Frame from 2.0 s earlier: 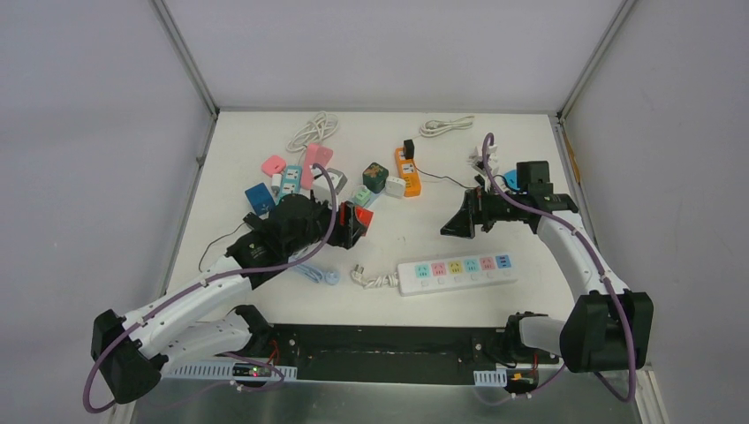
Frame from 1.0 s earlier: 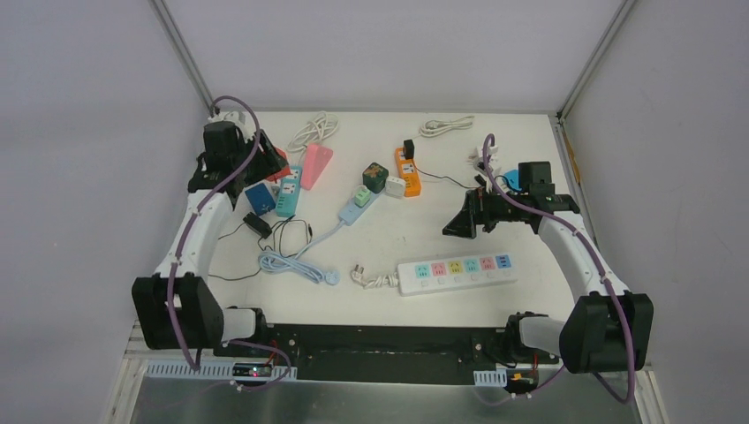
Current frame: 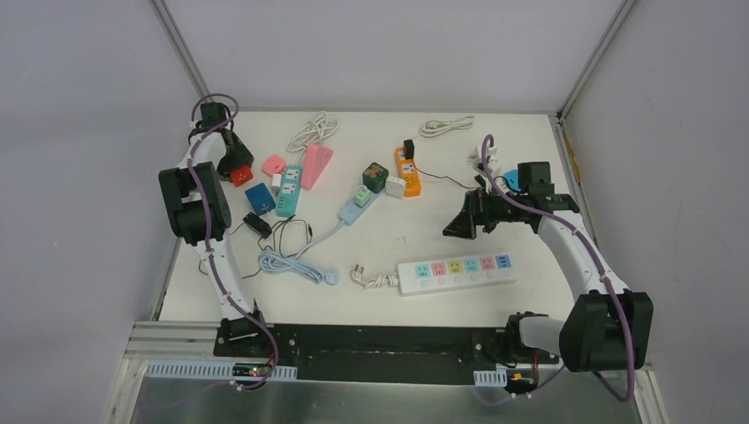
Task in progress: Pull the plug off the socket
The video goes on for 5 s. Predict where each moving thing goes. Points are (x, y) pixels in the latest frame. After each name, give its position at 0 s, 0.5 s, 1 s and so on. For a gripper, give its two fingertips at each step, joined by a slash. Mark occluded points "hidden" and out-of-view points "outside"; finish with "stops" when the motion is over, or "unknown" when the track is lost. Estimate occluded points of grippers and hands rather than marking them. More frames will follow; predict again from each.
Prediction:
robot's left gripper: (233, 173)/(249, 164) (229, 175)/(255, 159) (212, 151)/(243, 135) (248, 163)/(273, 150) (319, 195)/(341, 207) (375, 244)/(392, 274) (391, 258)/(405, 294) (395, 254)/(409, 290) stops
robot's right gripper: (444, 231)/(458, 221) (444, 231)/(459, 222) (445, 231)/(460, 221) (452, 229)/(467, 217) (458, 229)/(474, 215) stops

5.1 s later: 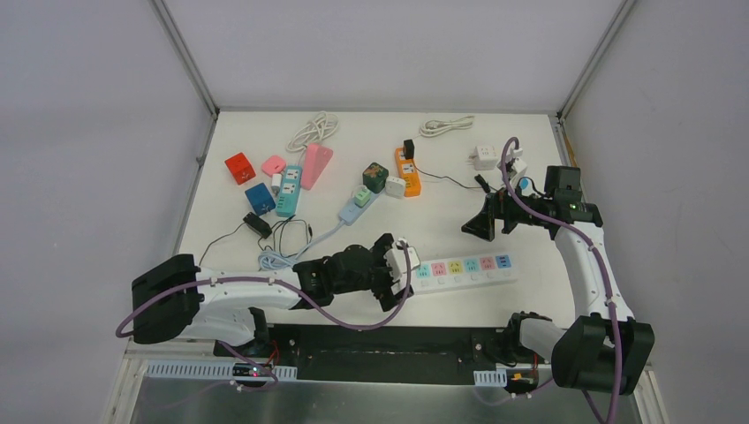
white power strip with coloured sockets: (458, 273) (458, 273) (458, 273) (458, 273) (458, 273) (455, 273) (448, 272) (441, 272) (416, 244) (386, 208) (356, 171)
robot's left gripper: (401, 256)/(413, 292) (407, 257)/(417, 293) (421, 249)/(431, 286) (419, 253)/(428, 289) (433, 248)/(440, 284) (430, 254)/(436, 288) (429, 261)/(434, 288) (414, 264)/(422, 291) (400, 259)/(409, 287) (368, 243)/(383, 269) (324, 189)/(349, 210)

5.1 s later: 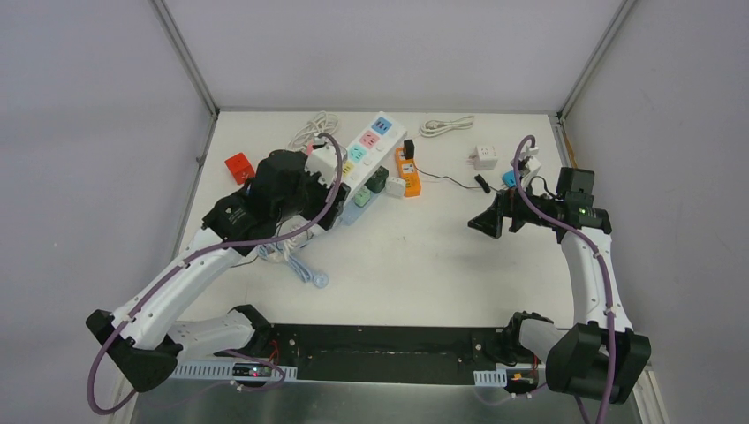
white power strip with coloured sockets: (352, 166) (342, 172) (335, 176) (328, 181) (318, 177) (308, 172) stops
robot's left gripper: (318, 183)/(343, 205) (300, 172)/(318, 196) (302, 169)/(320, 189) (302, 180)/(320, 198) (286, 181)/(307, 195) (279, 179)/(307, 192) (274, 156)/(306, 167) (284, 163)/(316, 164) (298, 172)/(326, 161) (294, 175)/(320, 160) (292, 173)/(319, 158)

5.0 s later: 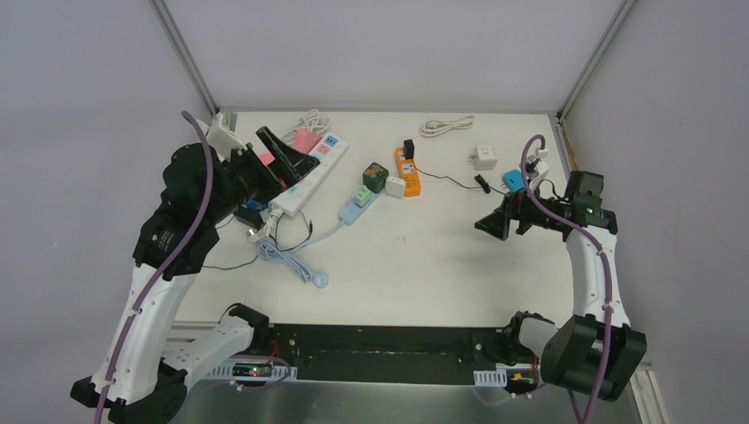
robot's left gripper: (292, 173)/(319, 158) (322, 184)/(348, 186) (336, 188)/(360, 195) (341, 189)/(363, 199) (341, 195)/(362, 207) (335, 200)/(356, 216) (324, 195)/(349, 213) (315, 195)/(343, 212) (307, 189)/(334, 199) stops

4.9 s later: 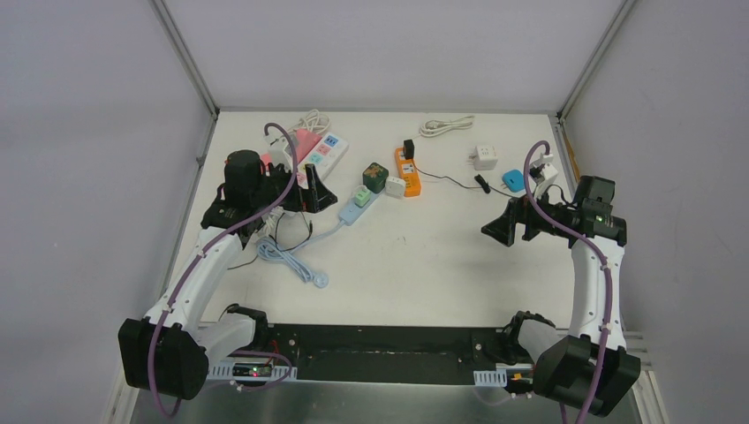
robot's right gripper: (483, 228)/(504, 215) (483, 228)/(503, 215) (483, 228)/(503, 215) (483, 227)/(503, 214) (482, 227)/(502, 215) (482, 227)/(501, 215) (479, 222)/(498, 212) (437, 179)/(460, 167) (406, 158)/(427, 160) (401, 155)/(406, 156) (399, 170)/(412, 170)

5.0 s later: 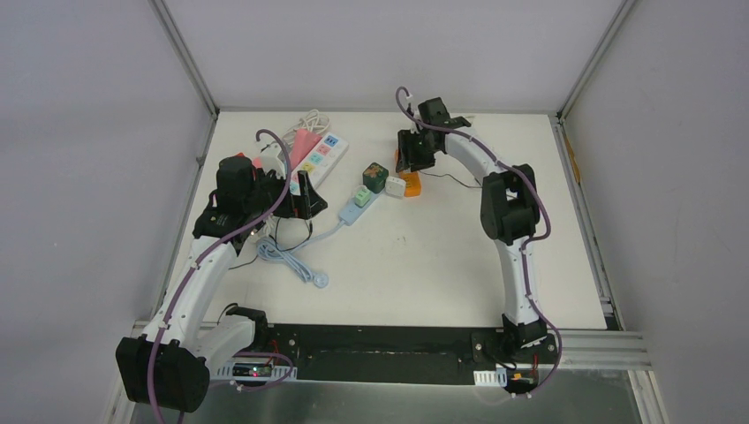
orange power strip: (407, 172) (407, 172) (407, 177) (409, 181) (423, 188) (439, 197) (443, 239) (446, 275) (446, 278) stops
bundled white cord: (446, 125) (446, 125) (446, 125) (446, 126) (447, 128) (447, 132) (426, 174) (407, 210) stops
robot's left gripper: (301, 195)/(327, 199) (301, 195)/(328, 200) (301, 195)/(328, 200) (301, 195)/(328, 200) (301, 195)/(328, 200) (304, 195)/(330, 201) (333, 205)/(352, 222) (390, 247)/(397, 284) (409, 255)/(413, 292) (424, 254)/(427, 287) (435, 258)/(437, 281)
robot's right gripper: (399, 170)/(412, 170) (406, 178)/(424, 174) (397, 187)/(416, 183) (397, 189)/(418, 184) (408, 195)/(424, 190) (438, 210)/(452, 203) (457, 252)/(464, 239) (469, 287)/(467, 271) (468, 297)/(463, 266) (473, 300)/(466, 269) (470, 294)/(466, 261)

